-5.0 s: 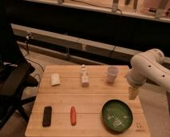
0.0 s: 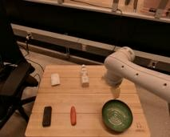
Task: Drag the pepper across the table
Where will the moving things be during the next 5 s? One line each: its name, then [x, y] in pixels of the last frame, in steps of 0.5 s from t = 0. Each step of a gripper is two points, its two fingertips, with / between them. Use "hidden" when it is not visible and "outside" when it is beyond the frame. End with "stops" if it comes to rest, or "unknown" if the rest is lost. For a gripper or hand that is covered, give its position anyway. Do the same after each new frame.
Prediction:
robot's right gripper: [114, 98]/[103, 81] [110, 99]/[97, 83] [107, 100]/[92, 85] [104, 100]/[87, 88] [102, 101]/[84, 90] [99, 102]/[81, 92] [97, 103]/[79, 94] [95, 104]/[77, 96] [94, 106]/[75, 98] [92, 107]/[73, 101] [91, 108]/[72, 103]

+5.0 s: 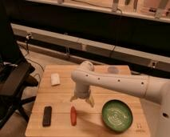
robot's right gripper: [91, 108]/[72, 103] [91, 109]/[72, 104] [90, 109]/[71, 106] [89, 110]/[70, 107] [88, 111]/[70, 108] [88, 111]/[69, 108] [87, 111]/[69, 109] [87, 111]/[69, 109] [87, 111]/[69, 109] [84, 115]/[66, 113] [81, 118]/[67, 116]

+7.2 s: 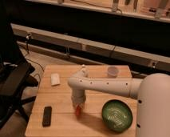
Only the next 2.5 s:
red pepper: [78, 110] [81, 108] [82, 108] [83, 106] [84, 104] [86, 102]
robot's right gripper: [79, 110]/[78, 110] [81, 109]/[80, 109] [82, 108]/[81, 108] [83, 107]/[82, 107] [84, 106]/[83, 106] [86, 104]/[84, 104]

